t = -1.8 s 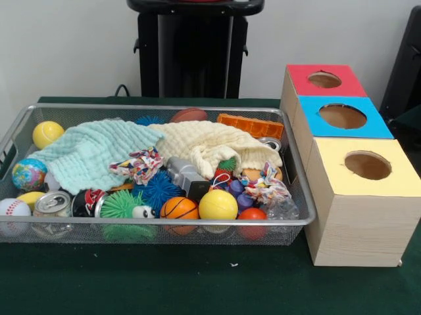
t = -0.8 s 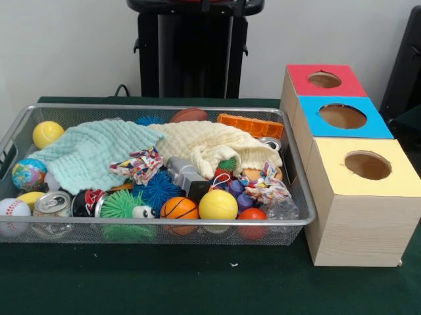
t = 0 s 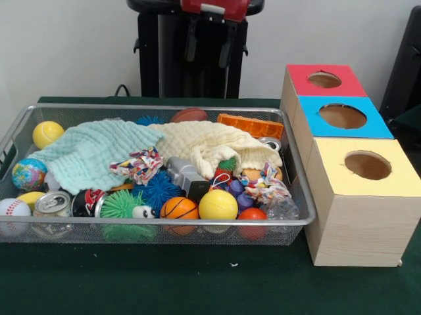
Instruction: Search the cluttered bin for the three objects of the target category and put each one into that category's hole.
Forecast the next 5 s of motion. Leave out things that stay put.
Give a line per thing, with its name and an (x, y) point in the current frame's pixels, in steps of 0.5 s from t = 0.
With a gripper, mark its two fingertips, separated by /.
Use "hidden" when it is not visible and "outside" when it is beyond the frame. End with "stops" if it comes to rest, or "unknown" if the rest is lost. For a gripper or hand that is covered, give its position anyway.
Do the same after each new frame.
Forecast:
gripper: (215, 60)/(189, 55) (229, 90)/(206, 86) (231, 104)/(209, 100) (231, 105)/(209, 102) (246, 101)/(224, 97) (259, 113)/(235, 109) (256, 124)/(231, 119) (248, 133)/(221, 128) (258, 144)/(231, 139) (272, 150)/(246, 145) (268, 157)/(241, 152)

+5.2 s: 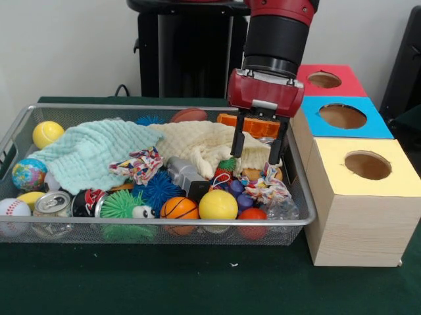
gripper: (265, 160)/(238, 155) (260, 164)/(233, 158) (269, 169)/(242, 164) (275, 180)/(247, 177) (250, 180)/(222, 180) (240, 175)/(212, 176) (267, 177)/(239, 179) (281, 179)/(254, 182) (291, 183)/(265, 186) (295, 185)/(270, 188) (298, 184)/(273, 187)

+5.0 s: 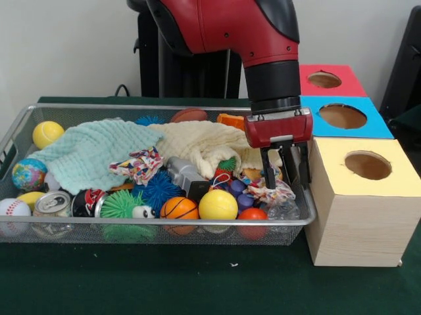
gripper: (298, 184)/(273, 187) (296, 183)/(271, 186) (294, 179)/(268, 182) (289, 175)/(262, 177) (282, 181)/(256, 183) (275, 190)/(249, 191) (282, 193)/(256, 194) (283, 194)/(257, 196) (283, 196)/(257, 198) (283, 197)/(257, 199) (286, 196)/(261, 198)

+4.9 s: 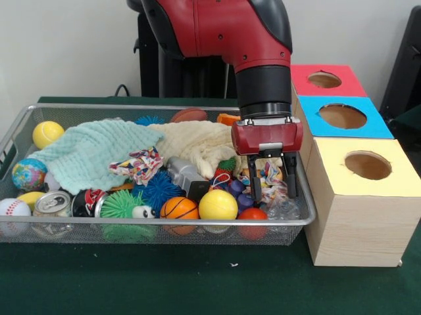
gripper: (286, 196)/(260, 198) (289, 197)/(263, 199) (291, 202)/(265, 204) (301, 208)/(274, 210) (303, 210)/(276, 212) (301, 209)/(274, 211) (299, 208)/(272, 210) (290, 209)/(264, 210) (283, 213)/(258, 214) (282, 216)/(257, 217) (280, 216)/(254, 218)

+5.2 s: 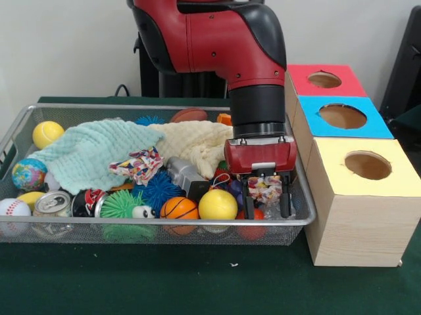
small red ball: (253, 223) (253, 223) (253, 223) (253, 223) (253, 223) (253, 223) (252, 223) (251, 223) (249, 223) (245, 223) (241, 223)
orange mini basketball: (180, 215) (180, 215) (180, 215) (180, 215) (180, 215) (180, 215) (180, 215) (179, 215) (178, 215) (175, 215) (171, 215)
gripper: (279, 216)/(253, 218) (281, 213)/(255, 216) (293, 209)/(267, 213) (301, 207)/(275, 212) (280, 207)/(280, 207) (293, 198)/(293, 199) (302, 196)/(277, 199) (297, 198)/(272, 201) (289, 205)/(264, 207) (284, 214)/(260, 215) (282, 216)/(258, 218)

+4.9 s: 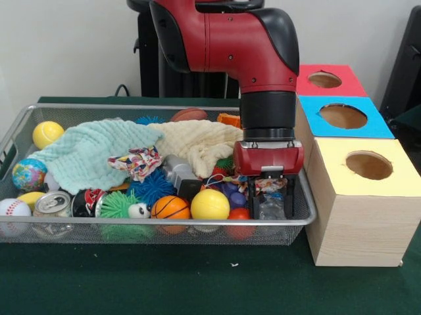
crumpled clear plastic bottle: (272, 209) (271, 209) (267, 209) (264, 209) (264, 209) (263, 209) (262, 209) (262, 208) (259, 199) (257, 196) (255, 196)
multicolored patterned cloth: (259, 183) (259, 184) (260, 183) (259, 183) (259, 183) (262, 185) (262, 186) (262, 183) (261, 175) stops
small red ball: (241, 223) (240, 223) (232, 222) (230, 221) (231, 221) (227, 221) (227, 221) (228, 221) (248, 222) (264, 223) (264, 223)
smooth yellow ball: (210, 208) (209, 208) (201, 208) (199, 208) (200, 208) (196, 208) (196, 208) (196, 208) (200, 207) stops
orange mini basketball: (171, 215) (170, 215) (163, 214) (161, 214) (162, 214) (158, 214) (158, 214) (158, 214) (162, 215) stops
gripper: (282, 216)/(258, 218) (281, 217)/(257, 219) (263, 218)/(253, 219) (263, 218)/(253, 219) (262, 218)/(254, 218) (272, 217)/(250, 218) (273, 217)/(249, 218) (273, 214)/(249, 215) (268, 205)/(245, 206) (266, 201)/(244, 202) (257, 202)/(243, 202)

